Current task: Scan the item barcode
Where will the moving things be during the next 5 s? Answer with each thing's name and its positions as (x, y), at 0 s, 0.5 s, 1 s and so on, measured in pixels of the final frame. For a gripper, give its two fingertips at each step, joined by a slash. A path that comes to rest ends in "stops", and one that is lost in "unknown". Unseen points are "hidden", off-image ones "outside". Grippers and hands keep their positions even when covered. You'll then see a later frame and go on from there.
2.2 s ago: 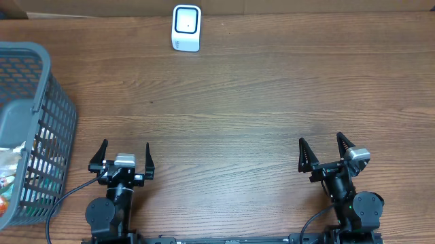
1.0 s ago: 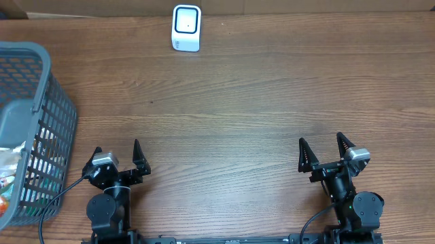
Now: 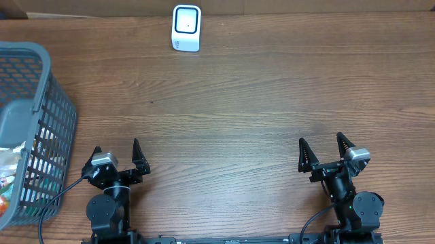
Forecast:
robot's left gripper: (100, 148)/(135, 140) (101, 147)/(136, 140) (90, 135)/(129, 129) (82, 102)/(125, 95) (76, 72)/(119, 64) (65, 61)/(108, 49) outside outside outside/(4, 157) (6, 187)/(16, 161) (13, 169)/(14, 169)

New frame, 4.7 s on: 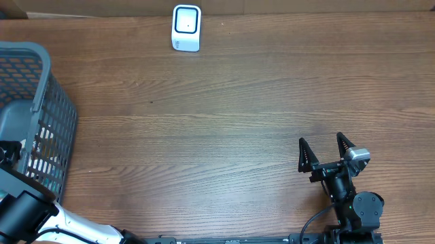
beige snack pouch: (15, 160) (16, 160) (5, 114) (53, 80) (135, 93) (201, 115) (185, 103) (149, 87) (145, 83) (147, 85) (161, 94)
robot's left gripper: (9, 184)/(17, 160) (14, 169)/(14, 169) outside outside (140, 81)/(140, 81) (202, 100)/(202, 100) (186, 97)/(209, 94) (139, 55)/(166, 49) (130, 61)/(158, 57) (112, 62)/(136, 60) (138, 91)/(157, 91)

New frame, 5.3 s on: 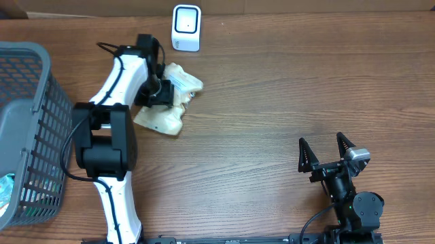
beige snack pouch: (169, 100) (178, 108) (186, 115) stops
robot's left gripper: (153, 107)/(172, 107) (173, 105)/(191, 104) (188, 93)/(208, 96) (37, 88)/(62, 71) outside (33, 180)/(44, 159) (52, 189)/(63, 169) (61, 180)/(62, 180) (39, 159)/(39, 159) (29, 164)/(39, 149) (48, 163)/(58, 148)

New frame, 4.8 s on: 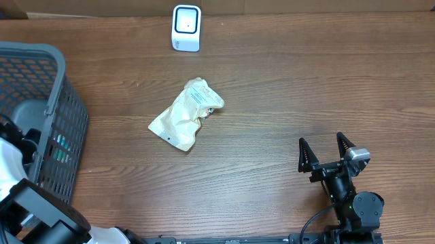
small teal tissue pack: (60, 148) (59, 146) (58, 145) hidden hidden (217, 94) (264, 120) (266, 125) stops
robot's left gripper: (45, 160)/(55, 145) (49, 168)/(59, 153) (55, 153)/(55, 153) (11, 128)/(11, 128) (76, 78)/(76, 78) (214, 97)/(215, 97) (257, 121)/(257, 121) (252, 122)/(270, 126) (214, 82)/(236, 81) (61, 116)/(89, 96) outside/(12, 143)

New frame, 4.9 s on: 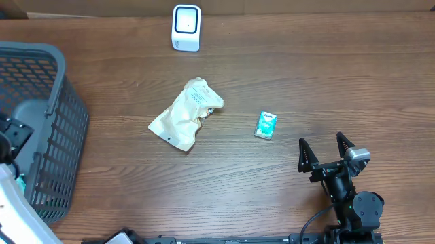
jar with green lid: hidden hidden hidden hidden hidden hidden hidden hidden (55, 197) (41, 187) (19, 157)
robot's left gripper: outside/(14, 134) (13, 198)/(30, 170) (30, 202)/(48, 175) (28, 209)/(52, 178) (34, 205)/(56, 175) (33, 205)/(57, 172) (33, 200)/(51, 175) (35, 202)/(54, 176) (51, 211)/(69, 188) (46, 204)/(61, 183) (7, 170)/(22, 148)

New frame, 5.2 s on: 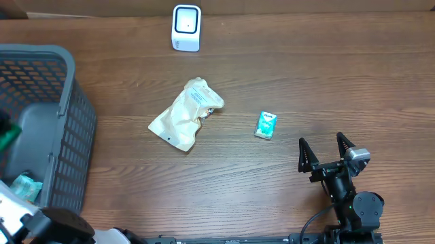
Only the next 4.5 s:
jar with green lid: (4, 132) (101, 75) (193, 80) (235, 97) (238, 101) (237, 107) stops
robot's left gripper: outside/(4, 110) (89, 57)/(117, 51) (198, 81)/(221, 84) (221, 94)/(242, 96) (225, 92)/(251, 97) (229, 94)/(258, 103) (199, 67)/(235, 74) (61, 80)/(109, 64) outside outside/(1, 151)

